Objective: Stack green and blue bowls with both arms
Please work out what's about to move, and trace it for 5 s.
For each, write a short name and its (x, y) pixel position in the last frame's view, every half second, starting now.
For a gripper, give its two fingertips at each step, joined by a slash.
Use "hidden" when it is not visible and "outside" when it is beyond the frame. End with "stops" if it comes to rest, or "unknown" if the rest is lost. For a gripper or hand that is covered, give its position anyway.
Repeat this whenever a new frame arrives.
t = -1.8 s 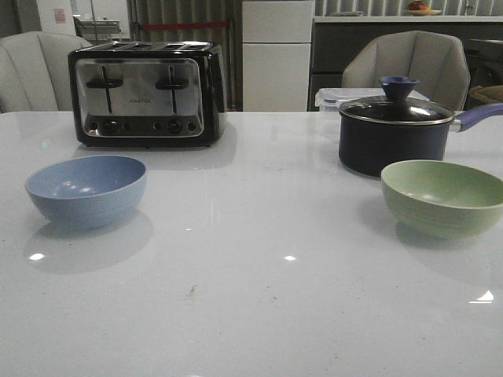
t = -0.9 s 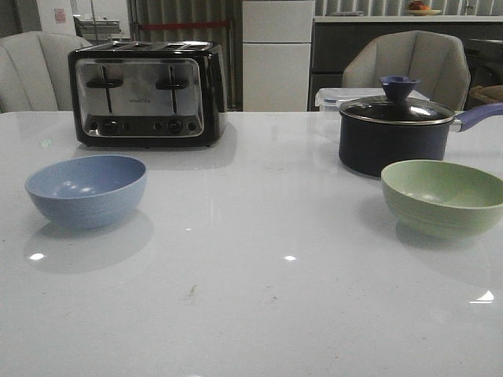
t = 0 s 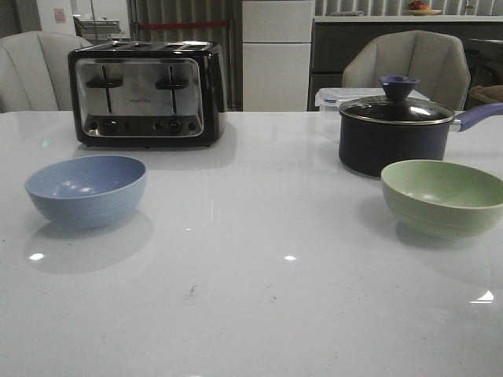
green bowl: (444, 199) (444, 199) (444, 199) (444, 199) (444, 199) (439, 198) (389, 160) (260, 197) (235, 214) (236, 223) (236, 232)
robot's right gripper: outside outside outside outside (473, 198)/outside (475, 208)/(501, 207) (451, 171)/(469, 171) (288, 189)/(304, 188) (277, 231)/(304, 226) (277, 145)/(317, 135) (395, 104)/(440, 90)

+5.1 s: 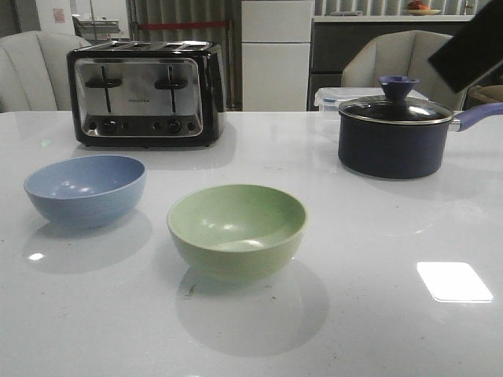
blue bowl: (86, 191) (86, 191) (86, 191) (86, 191) (82, 155) (144, 106) (210, 142) (240, 208) (237, 212) stops
robot's left gripper: outside outside (2, 178)/(50, 182) (43, 195)/(69, 195) (42, 174)/(53, 174) (73, 69)/(83, 68) (176, 139)/(185, 140) (198, 200)/(207, 201) (188, 154)/(216, 155) (70, 15)/(101, 13) outside
robot's right gripper: (424, 95)/(469, 80) (480, 46)/outside stops

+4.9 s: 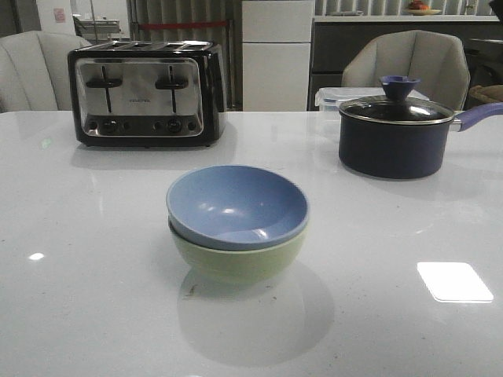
robot's right gripper: (480, 46)/outside outside outside outside outside outside outside outside outside outside outside

